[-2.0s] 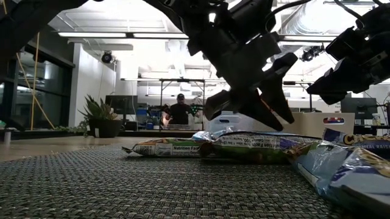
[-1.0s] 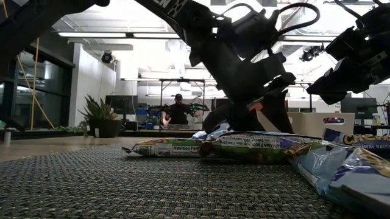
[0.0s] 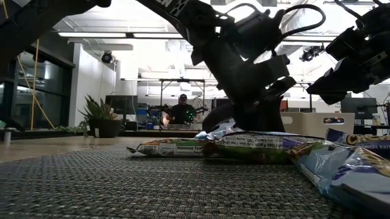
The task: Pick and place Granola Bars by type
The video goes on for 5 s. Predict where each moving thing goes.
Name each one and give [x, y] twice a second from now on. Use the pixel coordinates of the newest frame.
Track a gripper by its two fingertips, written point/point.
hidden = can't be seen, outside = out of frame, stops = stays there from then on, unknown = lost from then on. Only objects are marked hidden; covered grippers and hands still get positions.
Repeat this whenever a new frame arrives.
light blue granola bar: [278, 140] [301, 107] [288, 23] hidden [268, 2] [268, 37] [267, 80] [265, 102] [264, 106] hidden hidden
robot's left gripper: [286, 144]/[282, 147] [298, 106]/[295, 109] [282, 27]/[277, 25] outside outside [261, 45]/[263, 43] [267, 85]/[270, 83] [263, 101]/[266, 99] [263, 105]/[265, 103] [263, 105]/[269, 100] [291, 70]/[296, 63]

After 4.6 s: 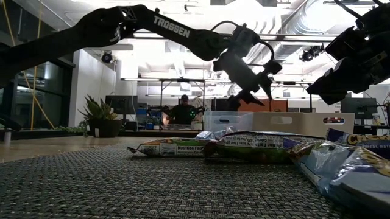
robot's left gripper: [266, 103]/[272, 98] [290, 64]/[294, 56] [274, 32]/[276, 23] [224, 41]/[229, 36] [197, 36]/[203, 33] [185, 14]/[190, 9] [184, 40]/[189, 33] [178, 91]/[180, 86] [185, 99]/[184, 96] [183, 124]/[182, 121] [183, 143]/[186, 147]

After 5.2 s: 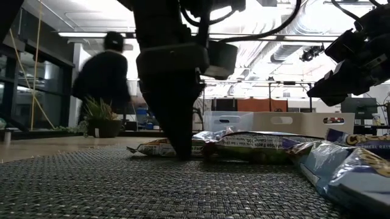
green granola bar: [179, 147] [179, 147] [179, 147] [180, 147] [181, 146] [177, 143] [185, 109] hidden hidden hidden [268, 54]
robot's left gripper: [183, 152]/[186, 157] [182, 154]/[186, 160] [181, 161]/[184, 168] [183, 166]/[185, 171] [181, 167]/[182, 170] [182, 150]/[183, 152] [175, 123]/[174, 122] [274, 5]/outside outside outside [270, 58]/[272, 53]

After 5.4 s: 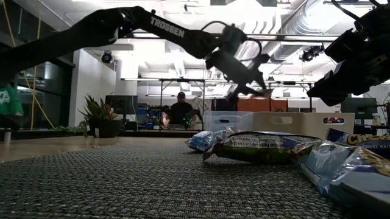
green granola bar: [266, 93] [259, 102] [260, 107] [261, 110] [262, 111] hidden hidden hidden hidden hidden hidden
robot's left gripper: [265, 93]/[268, 89] [257, 103]/[261, 100] [257, 108]/[261, 105] [262, 115]/[266, 111] [261, 116]/[268, 109] [264, 114]/[272, 106] [280, 86]/[284, 77] [275, 34]/[273, 23] outside outside [228, 15]/[233, 4]

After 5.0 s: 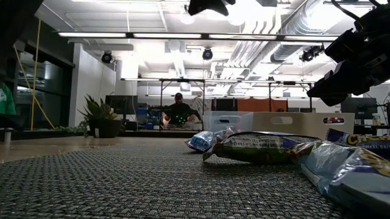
robot's left gripper: [228, 15]/[233, 4] [231, 16]/[240, 4] [228, 61]/[240, 48] [235, 93]/[257, 69] [235, 117]/[259, 97] [231, 141]/[251, 141] [239, 159]/[260, 164] [244, 160]/[254, 162] [248, 115]/[256, 115] outside outside

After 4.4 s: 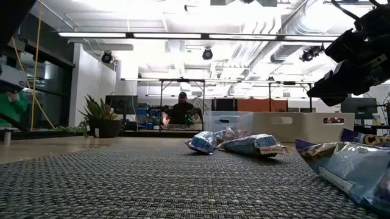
green granola bar: hidden hidden hidden hidden hidden [219, 108] [221, 120] [223, 129] stops
robot's left gripper: outside outside outside [244, 32]/[250, 27] [220, 83]/[226, 81] [220, 112]/[226, 109] [217, 114]/[226, 110] [229, 108]/[242, 101] [231, 73]/[242, 66] [199, 40]/[211, 33] [211, 32]/[228, 20]

